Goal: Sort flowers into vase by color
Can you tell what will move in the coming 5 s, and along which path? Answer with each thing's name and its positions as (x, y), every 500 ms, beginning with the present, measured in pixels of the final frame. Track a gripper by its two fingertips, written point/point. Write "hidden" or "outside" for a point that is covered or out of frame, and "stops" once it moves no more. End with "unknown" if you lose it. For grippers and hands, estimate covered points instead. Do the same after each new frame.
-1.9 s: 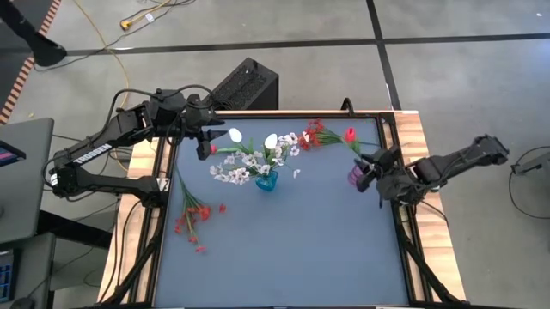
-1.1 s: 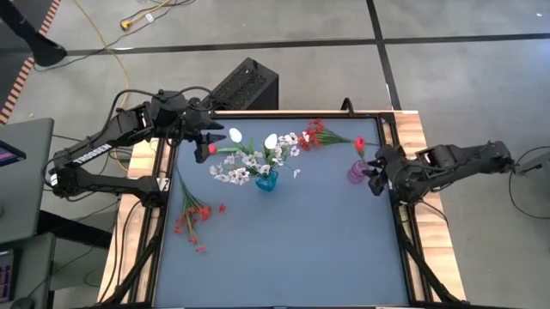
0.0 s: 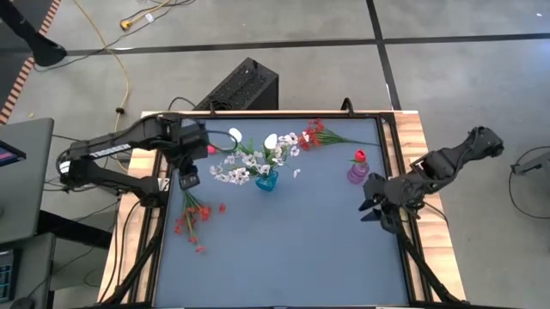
red poppy bunch: (192, 213) (192, 213) (192, 213) (191, 213) (188, 215) (194, 212) (215, 196) (211, 159) (209, 85) (230, 45) (275, 55)
robot's left gripper: (192, 169)/(194, 176) (187, 148)/(189, 154) (175, 173)/(175, 179) (184, 173)/(181, 179) (179, 175)/(175, 179) (180, 180)/(179, 181) (190, 176)/(190, 176) (170, 142)/(170, 142) (179, 113)/(179, 113) (226, 61)/(226, 62) (287, 91)/(287, 91)
robot's right gripper: (362, 221)/(360, 211) (348, 242)/(347, 232) (338, 250)/(337, 239) (337, 247)/(336, 237) (339, 250)/(337, 239) (339, 250)/(338, 240) (336, 245)/(335, 235) (333, 237)/(332, 227) (334, 223)/(331, 212) (323, 150)/(323, 141) (313, 110)/(314, 100)

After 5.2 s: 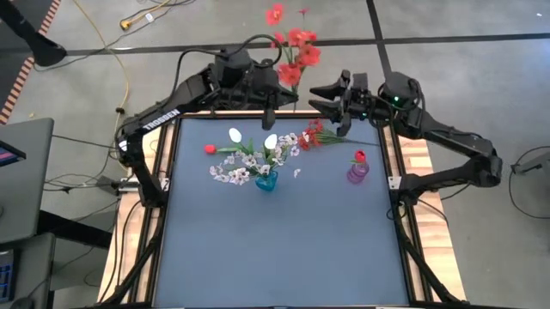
red tulip: (359, 158) (359, 158) (359, 158) (359, 158) (359, 158) (359, 158) (364, 160) (362, 161) (365, 162) (356, 169) (352, 154)
red poppy bunch: (293, 59) (297, 61) (301, 64) (334, 78) (368, 92) (401, 106) (391, 115) (381, 121) (372, 127) (352, 136) (352, 135)
robot's left gripper: (297, 97)/(297, 98) (296, 102)/(296, 102) (294, 103)/(294, 103) (271, 83)/(272, 91) (235, 96)/(236, 104) (220, 109)/(222, 116) (215, 110)/(218, 116) (216, 111)/(218, 117) (218, 114)/(220, 120) (219, 119)/(221, 125) (219, 120)/(221, 126)
robot's right gripper: (309, 102)/(310, 91) (288, 94)/(290, 81) (289, 88)/(290, 84) (328, 92)/(328, 91) (385, 108)/(386, 107) (381, 125)/(382, 125) (378, 134)/(378, 133) (368, 137)/(368, 137) (366, 142)/(367, 141) (352, 152)/(352, 151) (351, 152)/(354, 148)

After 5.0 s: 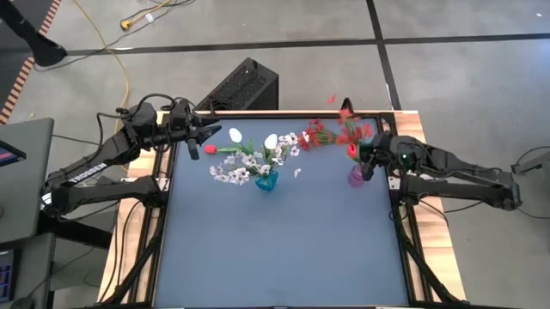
red tulip: (352, 154) (370, 179) (371, 176) (372, 172) stops
red poppy bunch: (352, 135) (370, 156) stops
red tulip: (227, 150) (227, 150) (227, 150) (227, 150) (226, 150) (225, 149) (215, 135) (213, 100) (216, 100) (224, 110) (231, 121)
robot's left gripper: (219, 120)/(221, 126) (219, 119)/(221, 126) (226, 127)/(228, 133) (230, 131)/(232, 136) (241, 143)/(242, 148) (240, 151)/(240, 155) (230, 141)/(230, 141) (222, 92)/(222, 92) (230, 86)/(230, 86) (242, 96)/(242, 96) (249, 105)/(249, 105)
robot's right gripper: (351, 152)/(354, 148) (361, 169)/(366, 161) (381, 173)/(387, 164) (387, 160)/(393, 151) (396, 129)/(400, 120) (389, 126)/(394, 117) (387, 125)/(393, 117) (378, 106)/(383, 94) (311, 93)/(317, 74) (263, 95)/(262, 87) (256, 102)/(253, 97)

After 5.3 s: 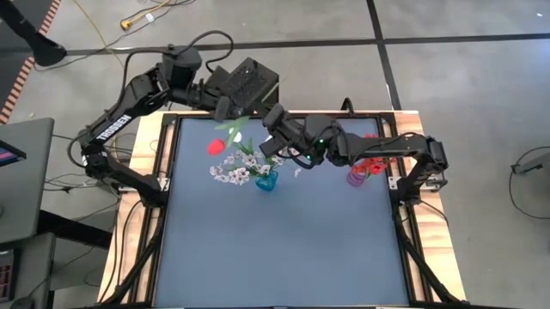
red tulip: (235, 127) (238, 128) (254, 145) (357, 58) (388, 76) (391, 85) (387, 92) (382, 99) (379, 104) (382, 109) (381, 112)
robot's left gripper: (252, 111)/(252, 111) (256, 114)/(256, 114) (250, 101)/(251, 104) (246, 97)/(248, 102) (254, 116)/(255, 123) (262, 137)/(264, 143) (254, 136)/(255, 143) (248, 131)/(249, 138) stops
robot's right gripper: (254, 105)/(252, 102) (256, 108)/(256, 107) (272, 123)/(272, 122) (350, 80)/(350, 79) (379, 95)/(380, 95) (369, 107)/(369, 107) (369, 116)/(369, 116) (371, 120)/(372, 120) (372, 124)/(372, 123) (372, 128)/(372, 128) (368, 133)/(368, 133)

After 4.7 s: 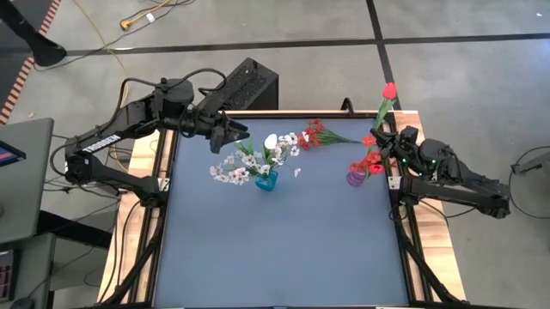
red tulip: (383, 111) (376, 117) (360, 134) (357, 140) stops
dense red flower bunch: (323, 136) (323, 136) (323, 136) (323, 136) (323, 136) (323, 136) (323, 136) (323, 136) (323, 136) (322, 139) (325, 119)
robot's left gripper: (247, 129)/(249, 135) (247, 128)/(249, 134) (247, 130)/(249, 135) (248, 133)/(249, 139) (248, 132)/(248, 138) (244, 135)/(246, 142) stops
robot's right gripper: (370, 130)/(371, 130) (367, 135)/(369, 132) (369, 140)/(374, 134) (388, 129)/(393, 123) (378, 103)/(386, 100) (349, 93)/(357, 92) (337, 110)/(344, 108) (338, 135)/(342, 130) (330, 137)/(332, 131) (329, 144)/(330, 138) (327, 135)/(327, 134)

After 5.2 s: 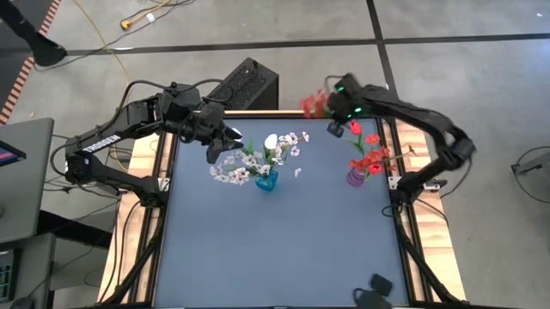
dense red flower bunch: (327, 109) (382, 73) (413, 94) (414, 104) (412, 113) (410, 114) (400, 117) (393, 124) (388, 129) (387, 134) (381, 142)
robot's right gripper: (330, 119)/(330, 119) (375, 86)/(376, 86) (399, 103)/(400, 103) (406, 121)/(407, 120) (398, 124)/(399, 124) (397, 125)/(398, 125) (390, 127)/(391, 127) (382, 139)/(382, 139) (380, 142)/(381, 141) (378, 146)/(379, 144) (379, 149)/(383, 145)

